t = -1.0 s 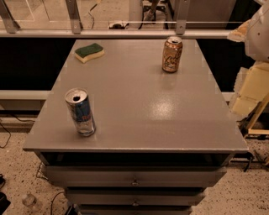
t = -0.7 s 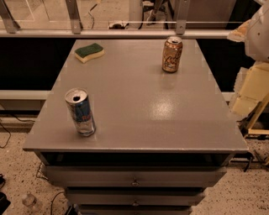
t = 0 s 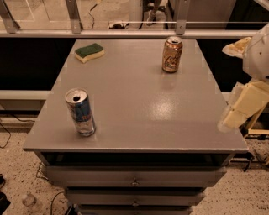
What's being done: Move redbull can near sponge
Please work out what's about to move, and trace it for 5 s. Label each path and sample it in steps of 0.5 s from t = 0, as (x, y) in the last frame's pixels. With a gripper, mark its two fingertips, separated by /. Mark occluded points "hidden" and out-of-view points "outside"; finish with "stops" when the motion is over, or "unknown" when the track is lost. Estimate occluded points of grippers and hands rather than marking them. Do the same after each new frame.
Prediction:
robot gripper: (221, 128)/(223, 50) (200, 132)/(207, 59) (176, 136)/(188, 64) (151, 139)/(168, 65) (129, 139)/(150, 63) (116, 138)/(139, 61) (111, 138)/(135, 64) (93, 139)/(117, 71) (81, 142)/(105, 76) (76, 144)/(100, 80) (71, 136)/(91, 89)

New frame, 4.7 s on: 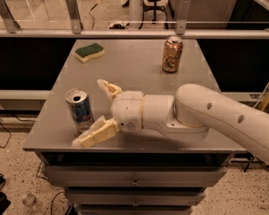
blue and silver Red Bull can: (81, 112) (81, 112) (80, 113) (78, 114) (78, 110) (79, 98) (83, 74) (87, 56) (93, 54) (97, 52) (98, 52)
robot gripper: (74, 144)/(99, 81) (70, 131)/(86, 92) (69, 124)/(81, 97) (70, 121)/(79, 99) (70, 114)/(79, 95) (72, 102)/(81, 84) (75, 75)/(84, 61) (79, 55)/(88, 45) (85, 51)/(93, 43) (89, 49)/(97, 43) (90, 49)/(99, 44)

